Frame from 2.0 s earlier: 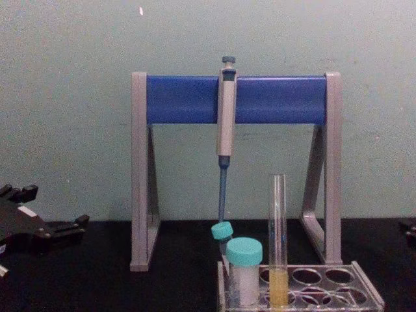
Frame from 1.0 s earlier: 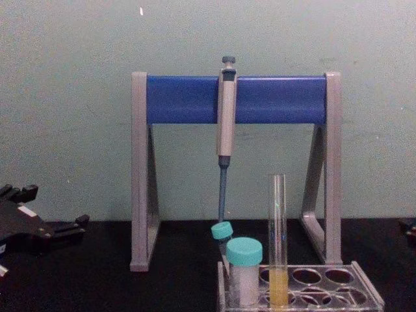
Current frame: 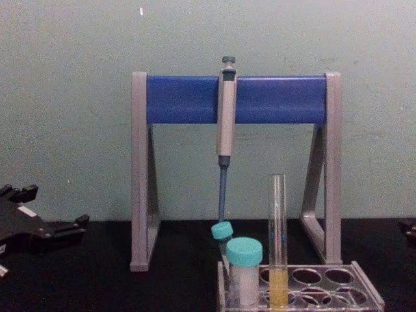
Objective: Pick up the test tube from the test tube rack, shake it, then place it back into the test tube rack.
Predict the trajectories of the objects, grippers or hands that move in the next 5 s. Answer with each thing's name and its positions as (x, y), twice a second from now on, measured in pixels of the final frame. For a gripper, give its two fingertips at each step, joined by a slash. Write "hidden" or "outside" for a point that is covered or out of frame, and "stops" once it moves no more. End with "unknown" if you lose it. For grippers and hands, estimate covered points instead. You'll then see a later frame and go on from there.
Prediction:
robot's right gripper: (405, 223)/outside (405, 223)/outside (405, 223)/outside (396, 223)/outside (350, 220)/(396, 200) (312, 227)/(350, 210) (276, 230)/(311, 213) (258, 226)/(293, 209) (258, 225)/(292, 209) (262, 222)/(287, 210) (272, 218)/(281, 214)

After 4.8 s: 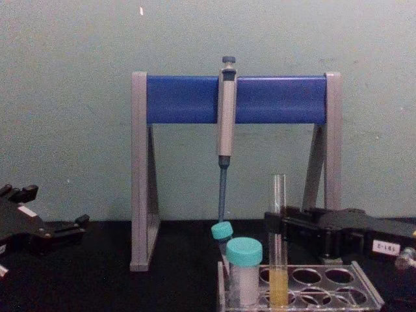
glass test tube with yellow liquid: (278, 246) (283, 244) (283, 242) (285, 235) (286, 227) (292, 191) (289, 161) (296, 158) (315, 170) (312, 172) (291, 161)
robot's right gripper: (268, 220)/(283, 212) (273, 218)/(281, 214) (273, 216)/(281, 212) (271, 215)/(279, 210) (272, 207)/(280, 201) (284, 154)/(292, 149) (284, 120)/(293, 117) (285, 121)/(294, 118) (335, 130)/(344, 126) (298, 136)/(307, 132) (284, 120)/(293, 117)

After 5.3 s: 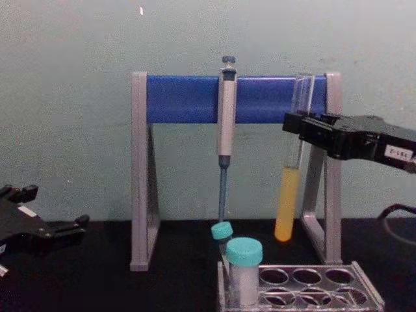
glass test tube with yellow liquid: (294, 158) (333, 155) (323, 175) (302, 166) (304, 156) (322, 156) (333, 160) (298, 169) (294, 151) (303, 147) (304, 148)
robot's right gripper: (288, 119)/(297, 116) (326, 115)/(335, 112) (321, 135)/(330, 131) (288, 118)/(297, 115) (298, 115)/(307, 113) (304, 115)/(313, 112) (338, 124)/(347, 121) (293, 132)/(302, 128) (285, 109)/(294, 106) (299, 109)/(308, 106) (298, 110)/(307, 107)

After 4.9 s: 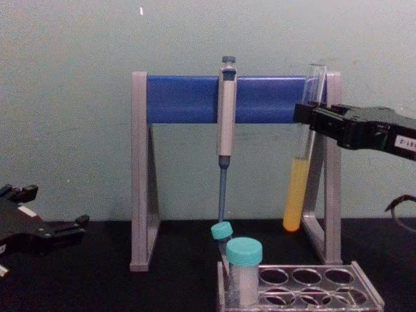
glass test tube with yellow liquid: (305, 148) (302, 150) (306, 155) (309, 171) (299, 191) (292, 200) (287, 212) (283, 224) (283, 233) (279, 241) (277, 245)
robot's right gripper: (298, 110)/(308, 107) (296, 111)/(305, 109) (300, 115)/(309, 112) (302, 128)/(310, 124) (292, 148)/(299, 143) (284, 157)/(292, 152) (278, 170)/(286, 166) (274, 186)/(282, 181) (274, 199)/(282, 194) (268, 213)/(276, 207) (266, 223)/(274, 217)

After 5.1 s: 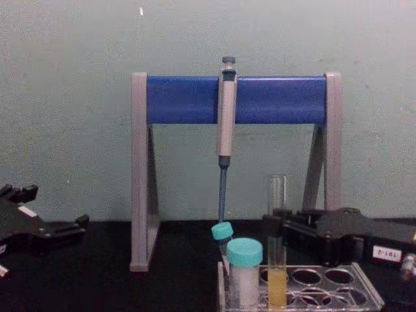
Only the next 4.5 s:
robot's right gripper: (266, 223)/(274, 217) (263, 227)/(275, 218) (255, 232)/(282, 211) (253, 229)/(285, 205) (295, 145)/(334, 129) (372, 177)/outside (379, 252)/outside (378, 267)/outside stops

